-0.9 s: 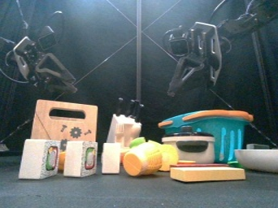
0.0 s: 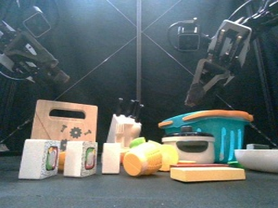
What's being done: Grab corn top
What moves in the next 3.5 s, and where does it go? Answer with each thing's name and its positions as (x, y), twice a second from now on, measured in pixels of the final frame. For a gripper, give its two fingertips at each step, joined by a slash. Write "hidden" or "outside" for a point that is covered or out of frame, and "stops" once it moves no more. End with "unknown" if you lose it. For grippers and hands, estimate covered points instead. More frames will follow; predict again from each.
toy corn top with green leaves: (156, 154) (156, 154) (156, 154) (156, 154) (154, 153) (142, 153) stops
left gripper: (57, 63)/(69, 79) (62, 68)/(74, 86) (67, 72)/(80, 92) (70, 77)/(81, 98) (69, 79)/(80, 99) (69, 87)/(79, 106) stops
right gripper: (191, 106)/(186, 104) (186, 121)/(182, 118) (181, 137)/(178, 133) (176, 150)/(173, 145) (168, 161)/(167, 152) (167, 168)/(166, 159) (165, 169)/(163, 160) (165, 170)/(162, 161)

